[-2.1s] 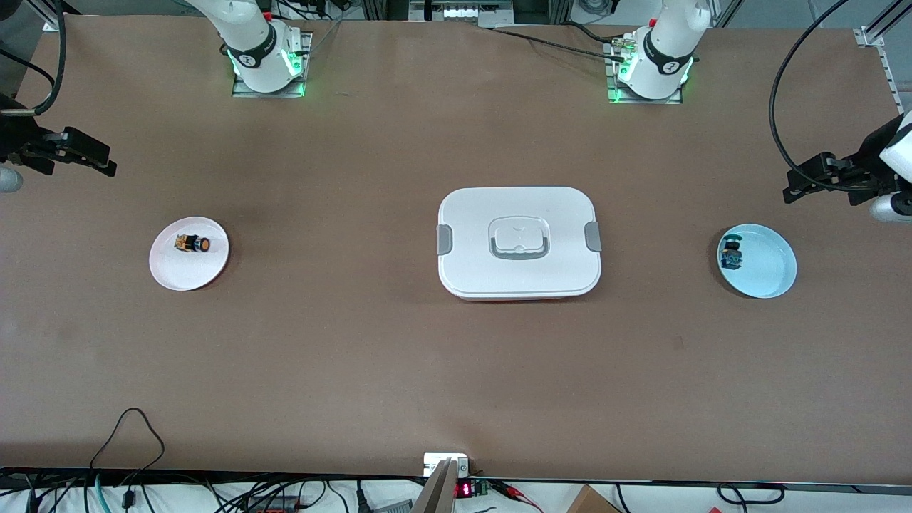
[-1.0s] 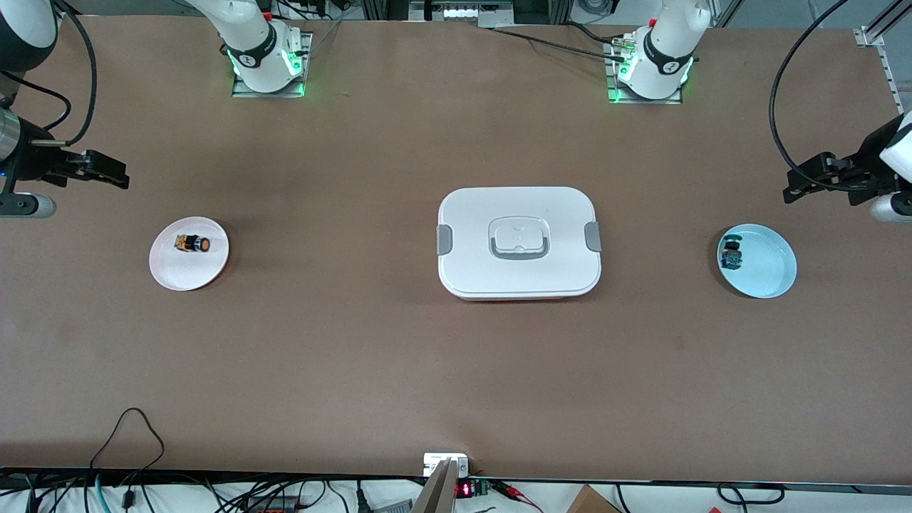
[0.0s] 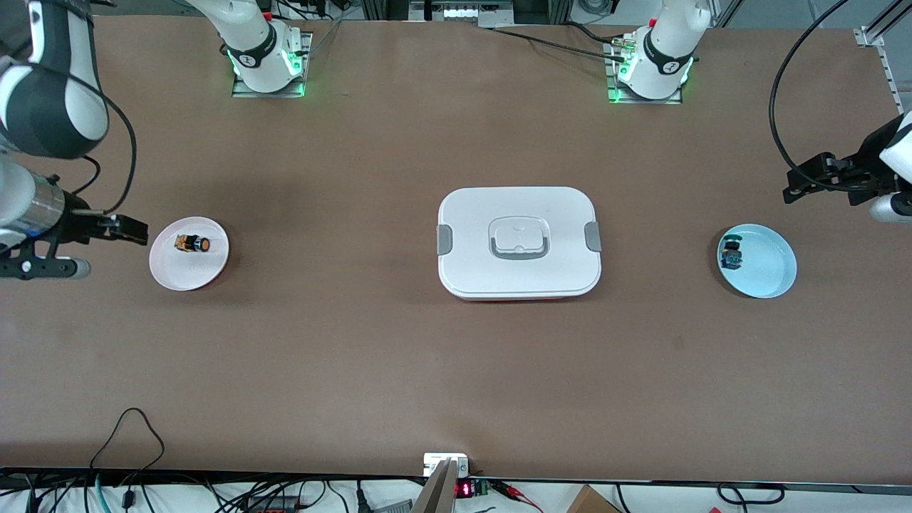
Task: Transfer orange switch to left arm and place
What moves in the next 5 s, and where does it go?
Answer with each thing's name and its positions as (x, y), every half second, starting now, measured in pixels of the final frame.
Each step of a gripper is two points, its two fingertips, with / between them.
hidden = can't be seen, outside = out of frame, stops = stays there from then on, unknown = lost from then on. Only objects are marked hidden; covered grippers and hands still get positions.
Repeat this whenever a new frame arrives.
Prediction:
robot's right gripper: (90, 240)/(143, 242) (121, 251)/(167, 252) (143, 247)/(184, 249) (160, 244)/(197, 248) (162, 245)/(199, 248) (169, 241)/(205, 244) (171, 238)/(206, 242) (171, 235)/(206, 239) (178, 236)/(211, 241) stops

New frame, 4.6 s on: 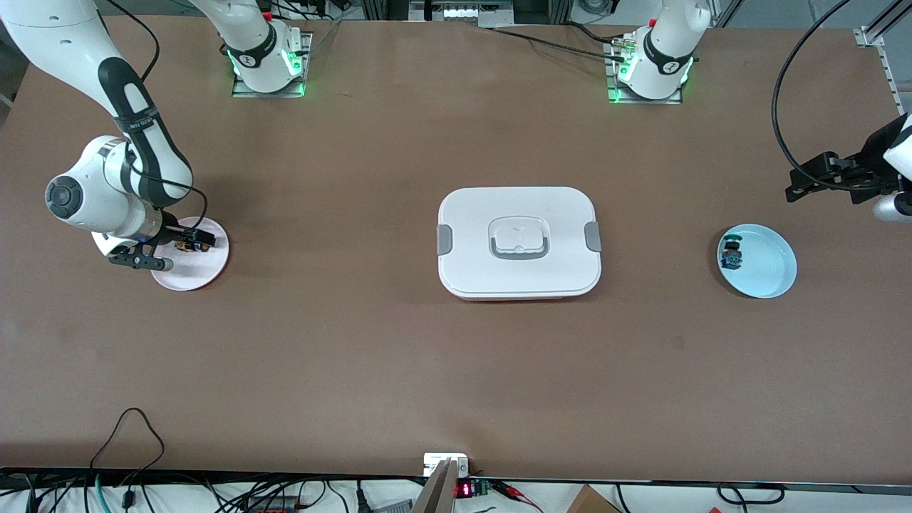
orange and black switch: (198, 239) (197, 241) (196, 243) (195, 246) (189, 256) (250, 242) (340, 214) (429, 177) (489, 139) (514, 129) (522, 126)
robot's left gripper: (789, 197)/(849, 199) (789, 197)/(849, 199) (789, 197)/(849, 199) (790, 197)/(850, 199) (790, 196)/(850, 199) (789, 196)/(849, 199) (785, 193)/(844, 195) (765, 141)/(797, 154) (719, 144)/(704, 157) (633, 151)/(618, 161) (559, 154)/(553, 162)
robot's right gripper: (178, 237)/(210, 242) (180, 240)/(208, 242) (187, 243)/(212, 243) (180, 249)/(207, 246) (173, 267)/(202, 258) (227, 263)/(257, 245) (328, 235)/(349, 204) (432, 196)/(445, 155) (495, 163)/(505, 118) (522, 159)/(529, 111) (532, 157)/(538, 109)

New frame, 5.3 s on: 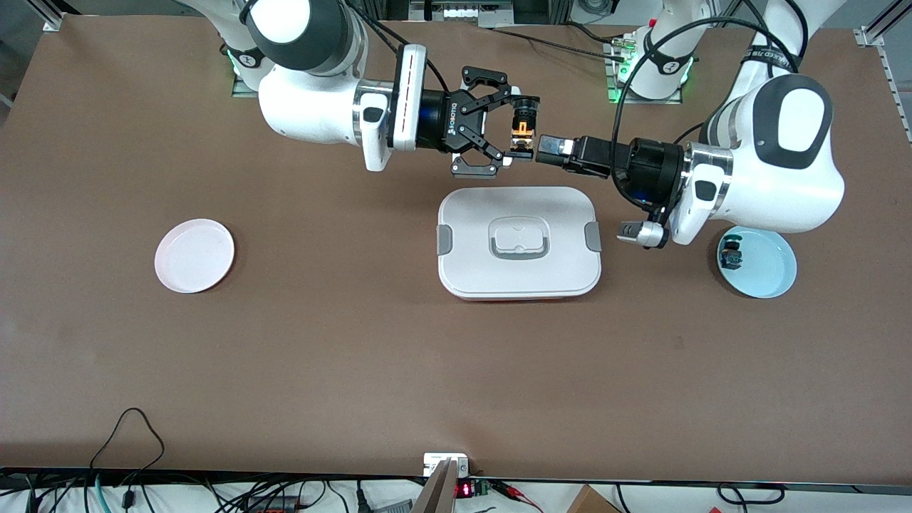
orange and black switch: (523, 125) (523, 125) (526, 125) (526, 125) (530, 126) (580, 140) (672, 169) (731, 194) (750, 218) (769, 243) (772, 251)
robot's left gripper: (539, 143)/(536, 153) (534, 114)/(538, 134) (523, 115)/(528, 131) (519, 120)/(522, 129) (519, 121)/(523, 130) (563, 133)/(567, 141) (662, 167)/(673, 170) (740, 199)/(758, 199) (771, 228)/(790, 229) (767, 244)/(786, 245) (763, 251)/(782, 252)
robot's right gripper: (534, 154)/(539, 105) (534, 154)/(539, 105) (535, 153)/(540, 105) (535, 154)/(540, 106) (529, 161)/(536, 97) (521, 166)/(527, 101) (476, 186)/(477, 121) (404, 200)/(396, 139) (372, 190)/(362, 133) (304, 193)/(304, 148) (274, 206)/(294, 179)

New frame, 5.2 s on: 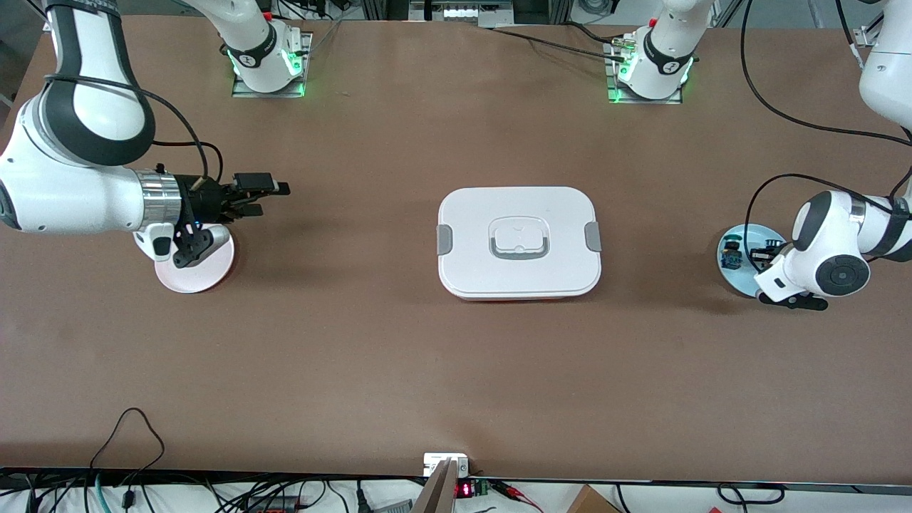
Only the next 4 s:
robot's left gripper: (764, 253)/(783, 255) (763, 260)/(799, 263) (787, 275)/(835, 273) (793, 263)/(842, 261) (800, 251)/(851, 249) (792, 213)/(846, 211) (791, 197)/(842, 201) (767, 192)/(822, 198) (767, 188)/(823, 193)
robot's right gripper: (261, 209)/(286, 189) (201, 207)/(242, 201) (112, 211)/(163, 212) (56, 202)/(113, 207) (48, 202)/(105, 205) (60, 186)/(115, 189) (59, 180)/(115, 183) (57, 180)/(113, 183) (64, 179)/(120, 177)

